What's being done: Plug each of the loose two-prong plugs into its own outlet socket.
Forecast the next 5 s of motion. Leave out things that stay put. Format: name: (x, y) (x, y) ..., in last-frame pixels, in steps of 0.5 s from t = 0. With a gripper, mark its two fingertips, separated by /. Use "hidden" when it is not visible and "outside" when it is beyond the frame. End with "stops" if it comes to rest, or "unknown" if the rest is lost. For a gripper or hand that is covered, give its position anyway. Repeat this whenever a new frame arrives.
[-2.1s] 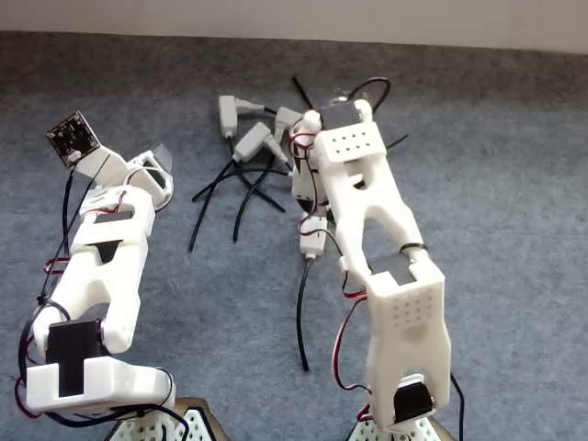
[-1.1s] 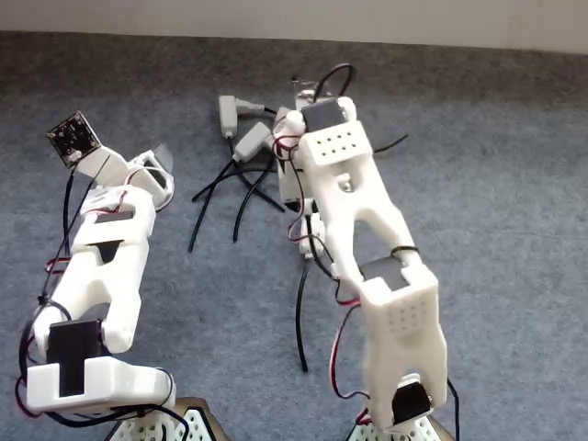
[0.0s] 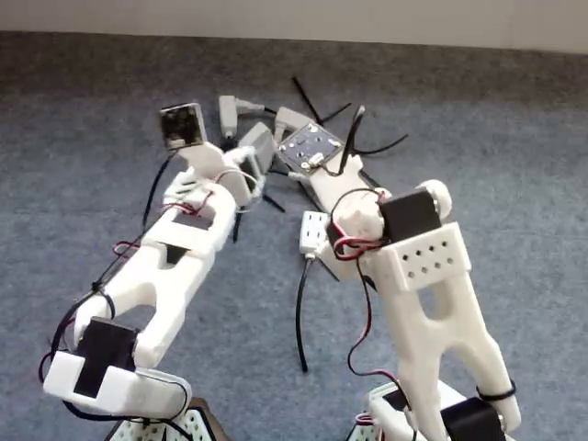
white two-prong plug with black cord: hidden hidden hidden hidden hidden hidden (347, 200) (402, 232) (425, 268) (434, 296) (433, 295)
left gripper: (254, 130)/(267, 129) (278, 147)/(297, 151) (283, 163)/(301, 168) (283, 169)/(302, 175) (284, 160)/(305, 164) (285, 154)/(306, 157) (272, 150)/(289, 149) (268, 148)/(284, 146) (270, 151)/(285, 149) stops
right gripper: (321, 227)/(333, 218) (306, 212)/(319, 203) (301, 210)/(314, 201) (300, 211)/(312, 202) (301, 199)/(314, 190) (301, 192)/(314, 183) (340, 204)/(352, 195) (413, 238)/(423, 228) (441, 278)/(452, 268) (452, 312)/(464, 299) (440, 318)/(455, 297)

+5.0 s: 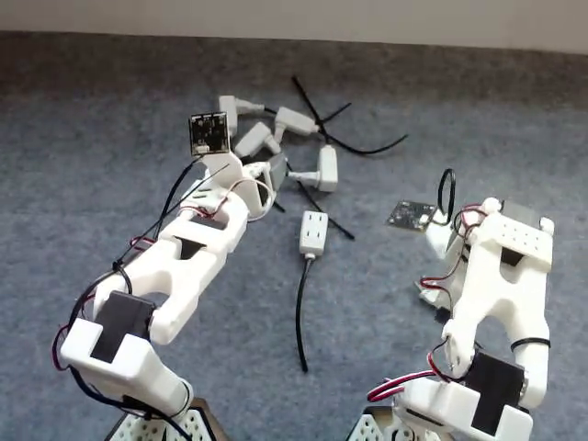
left gripper: (272, 154)/(286, 152) (272, 154)/(286, 152) (272, 154)/(286, 152) (272, 154)/(286, 152) (272, 154)/(286, 152) (273, 154)/(286, 152) (277, 155)/(294, 155) (284, 152)/(313, 164) (295, 174)/(329, 191) (302, 185)/(338, 200) (306, 195)/(339, 200)
right gripper: (440, 318)/(455, 297) (436, 313)/(450, 295) (432, 308)/(446, 293) (428, 295)/(441, 283) (422, 249)/(435, 238) (391, 211)/(402, 200) (333, 224)/(342, 212) (345, 246)/(353, 234) (337, 239)/(345, 226) (333, 228)/(341, 215) (342, 220)/(349, 207)

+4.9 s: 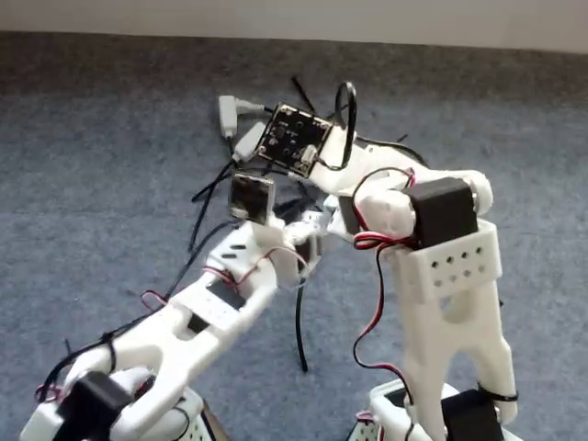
left gripper: (311, 199)/(342, 204) (290, 179)/(326, 185) (289, 179)/(324, 186) (288, 179)/(322, 187) (287, 178)/(321, 187) (254, 173)/(288, 176) (221, 168)/(255, 164) (231, 174)/(264, 173) (270, 187)/(302, 196) (278, 196)/(310, 206) (225, 190)/(249, 190)
right gripper: (339, 220)/(346, 207) (352, 220)/(359, 207) (342, 223)/(350, 210) (333, 226)/(341, 213) (323, 229)/(332, 216) (342, 217)/(352, 206) (361, 206)/(373, 196) (347, 209)/(360, 200) (310, 223)/(323, 213) (305, 218)/(318, 209) (327, 184)/(343, 179)

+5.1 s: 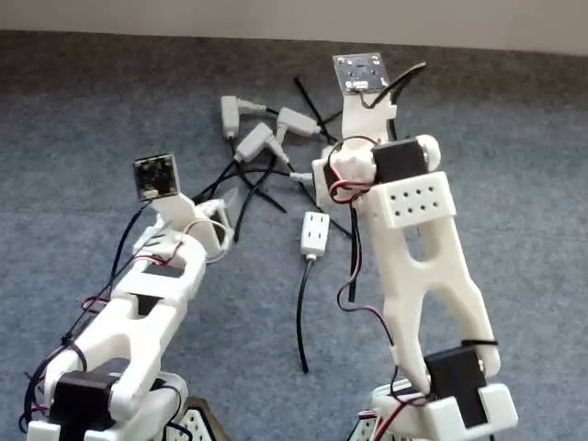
white outlet socket with black cord: (314, 234) (314, 234) (314, 234) (314, 234) (318, 236) (319, 239) (319, 239) (318, 240) (316, 239) (359, 219) (363, 162)
right gripper: (332, 177)/(348, 174) (316, 188)/(333, 186) (312, 209)/(329, 209) (311, 213)/(328, 212) (315, 218)/(333, 217) (315, 222)/(333, 221) (314, 224)/(331, 223) (307, 229)/(325, 227) (305, 236)/(323, 232) (348, 214)/(367, 213) (353, 153)/(372, 151)

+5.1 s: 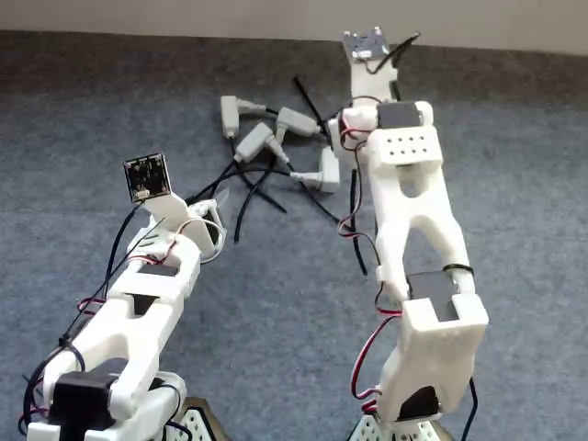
left gripper: (208, 192)/(229, 188) (206, 191)/(230, 185) (206, 190)/(230, 185) (206, 190)/(230, 185) (177, 198)/(199, 192) (104, 216)/(121, 212) (31, 235)/(44, 231) (46, 240)/(58, 240) (109, 263)/(119, 264) (148, 255)/(159, 258) (153, 251)/(163, 251)
right gripper: (352, 139)/(370, 137) (350, 126)/(368, 125) (350, 126)/(372, 126) (359, 105)/(391, 105) (375, 73)/(412, 73) outside outside outside outside (432, 268)/(508, 283) (405, 272)/(477, 284)

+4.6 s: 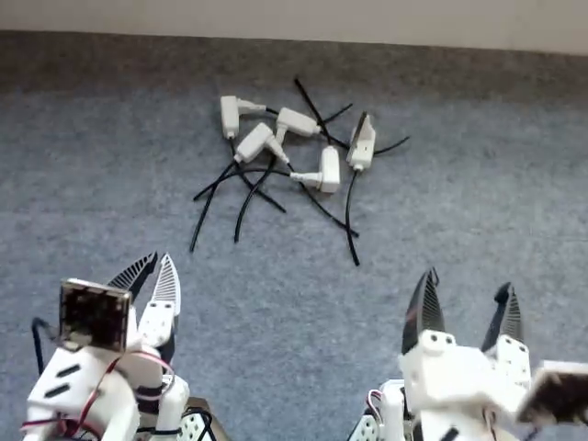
left gripper: (155, 252)/(166, 255) (152, 251)/(162, 251) (158, 282)/(169, 280) (164, 297)/(175, 295) (166, 307)/(177, 307) stops
right gripper: (432, 268)/(508, 283) (398, 273)/(470, 284) (380, 291)/(411, 292) (377, 297)/(390, 295) (386, 298)/(400, 298) (386, 304)/(399, 304) (385, 305)/(397, 305) (376, 305)/(388, 304) stops

